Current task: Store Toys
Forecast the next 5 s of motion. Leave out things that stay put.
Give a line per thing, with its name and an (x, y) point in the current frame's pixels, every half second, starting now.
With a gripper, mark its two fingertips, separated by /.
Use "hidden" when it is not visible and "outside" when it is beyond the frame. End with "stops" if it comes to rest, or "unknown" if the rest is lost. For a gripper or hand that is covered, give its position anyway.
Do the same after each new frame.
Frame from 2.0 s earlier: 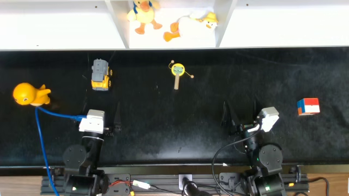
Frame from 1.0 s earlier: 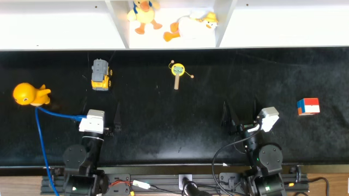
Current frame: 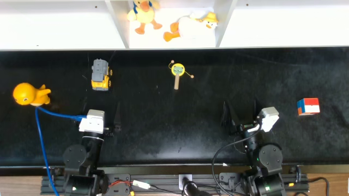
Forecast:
robot's left gripper: (88, 99)/(117, 103) (88, 99)/(117, 103) (78, 105)/(109, 105) (22, 126)/(58, 109) (11, 130)/(46, 108) (1, 140)/(33, 113) outside/(16, 108) outside/(19, 95) (6, 106)/(33, 92) (15, 103)/(35, 94) (18, 99)/(29, 95)

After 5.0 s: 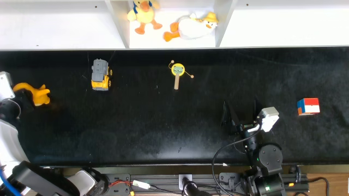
yellow rubber duck: (31, 94) (26, 78) (26, 54) (25, 31) (28, 25) (28, 24) (28, 22) stops
robot's left gripper: (18, 99)/(29, 95) (15, 84)/(21, 81) (8, 46)/(15, 44) (13, 37)/(19, 34) (18, 31)/(24, 29) (18, 30)/(24, 28) (13, 26)/(30, 21) (11, 27)/(36, 20) (13, 43)/(42, 34) (33, 59)/(64, 58) (77, 61)/(103, 64)

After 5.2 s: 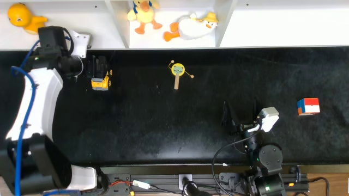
yellow and grey toy truck: (101, 75) (101, 75) (101, 75) (99, 75) (93, 66) (85, 50) (85, 35) (86, 30) stops
robot's left gripper: (83, 65)/(108, 66) (88, 75)/(112, 75) (90, 72)/(107, 72) (93, 73)/(105, 72) (88, 68)/(100, 68) (74, 44)/(88, 44) (76, 31)/(90, 30) (77, 27)/(90, 26) (72, 28)/(97, 26) (70, 45)/(97, 42) (54, 72)/(86, 68)

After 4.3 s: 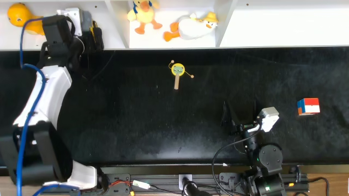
robot's left gripper: (73, 35)/(99, 33) (61, 63)/(91, 59) (53, 77)/(86, 73) (53, 81)/(86, 76) (59, 109)/(88, 100) (65, 110)/(89, 100) (64, 107)/(90, 98) stops

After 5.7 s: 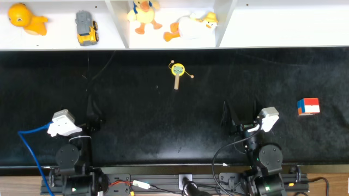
yellow rattle drum with wooden handle: (178, 74) (178, 74) (178, 74) (178, 74) (178, 74) (178, 74) (178, 74) (178, 74) (177, 74) (184, 79) (196, 87)
robot's right gripper: (225, 101)/(250, 98) (224, 102)/(250, 98) (219, 102)/(245, 97) (194, 88)/(218, 78) (163, 87)/(187, 77) (159, 82)/(184, 78) (160, 80)/(182, 79) (172, 86)/(180, 85) (178, 89)/(178, 89) (177, 92)/(178, 92) (197, 104)/(197, 104)

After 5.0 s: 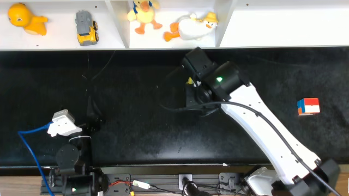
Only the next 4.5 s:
yellow rattle drum with wooden handle: (196, 87) (231, 75) (255, 45) (259, 27) (249, 18) (246, 18) stops
robot's right gripper: (197, 104)/(197, 104) (226, 90)/(226, 90) (253, 58)/(253, 58) (250, 45)/(250, 45) (246, 33)/(246, 33) (240, 34)/(249, 34) (234, 43)/(259, 41) (247, 63)/(277, 71) (297, 91)/(313, 118) (324, 95)/(332, 125)

